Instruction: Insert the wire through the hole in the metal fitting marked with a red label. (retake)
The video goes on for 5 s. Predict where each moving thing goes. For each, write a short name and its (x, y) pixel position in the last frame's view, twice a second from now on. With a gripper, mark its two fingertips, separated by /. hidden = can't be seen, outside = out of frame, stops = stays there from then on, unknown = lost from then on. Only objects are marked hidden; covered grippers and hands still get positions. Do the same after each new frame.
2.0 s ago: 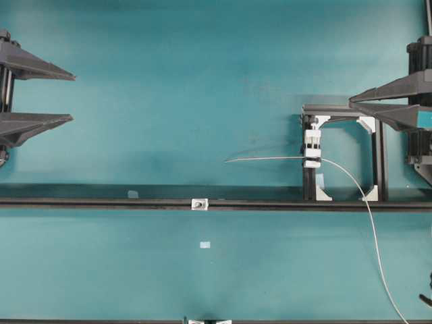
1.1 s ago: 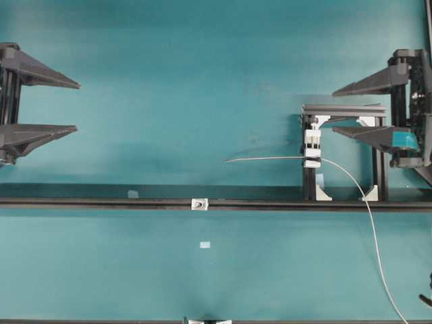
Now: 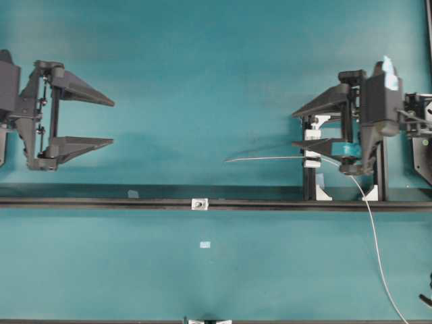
robot's left gripper: (116, 107)/(114, 145) (131, 114)/(130, 150) (140, 117)/(139, 152) (141, 117)/(140, 152) stops
robot's right gripper: (299, 148)/(300, 115) (277, 158)/(278, 126) (265, 163)/(267, 132) (259, 165)/(262, 135) (251, 165)/(254, 136) (249, 163)/(253, 134) (250, 162)/(253, 135) (250, 148)/(251, 147) (250, 147)/(250, 146) (257, 140)/(257, 139) (266, 134)/(266, 132)

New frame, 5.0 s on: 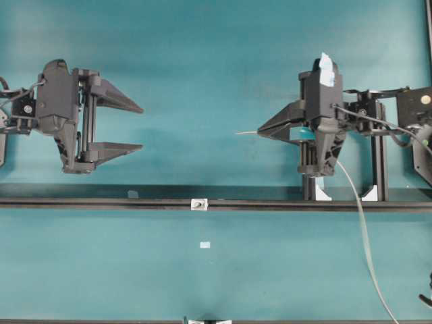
thin white wire: (350, 182) (350, 185) (350, 196) (344, 203) (340, 211) (336, 217) (331, 217) (331, 218) (329, 220) (328, 221) (327, 223)
robot's left gripper: (143, 115)/(142, 149) (145, 125)/(142, 160) (150, 135)/(147, 169) (167, 166)/(160, 200) (180, 181)/(173, 214) (186, 184)/(179, 216) stops
robot's right gripper: (266, 133)/(266, 132) (273, 137)/(273, 135) (276, 153)/(276, 152) (268, 188)/(268, 186) (260, 207)/(260, 206) (255, 203)/(255, 202) (248, 205)/(248, 204) (247, 205)/(247, 204) (246, 207)/(246, 205) (245, 208)/(245, 206) (241, 210)/(241, 208)

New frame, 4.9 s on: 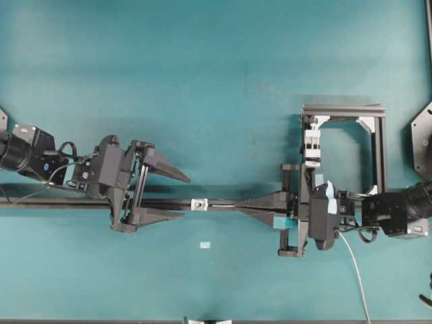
thin white wire: (327, 223) (325, 224) (321, 226) (317, 226) (310, 229) (304, 231) (302, 232) stops
robot's left gripper: (189, 184)/(183, 216) (189, 184)/(183, 216) (189, 184)/(183, 216) (189, 184)/(183, 216) (190, 185)/(184, 217) (190, 185)/(184, 217) (190, 185)/(184, 217) (192, 195)/(189, 209) (190, 203)/(190, 203) stops
robot's right gripper: (241, 210)/(241, 208) (240, 210)/(240, 209) (235, 210)/(235, 208) (231, 208)/(231, 207) (224, 209)/(224, 207) (217, 210)/(218, 209) (215, 208)/(216, 207) (215, 208)/(215, 206) (215, 208)/(215, 206) (214, 209)/(214, 207) (215, 222)/(217, 191)

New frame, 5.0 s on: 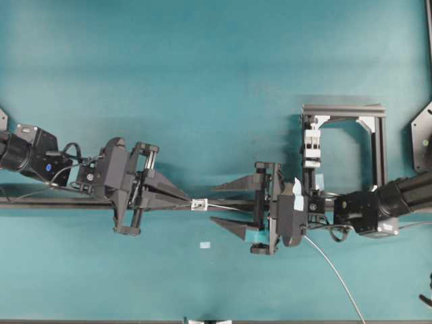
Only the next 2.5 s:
thin white wire: (299, 232) (269, 240) (255, 230) (251, 227) (249, 227) (247, 227)
robot's left gripper: (190, 203)/(190, 203) (159, 197)/(159, 197) (128, 196)/(128, 196) (115, 192)/(115, 192) (112, 192)/(112, 192) (112, 186)/(111, 193)

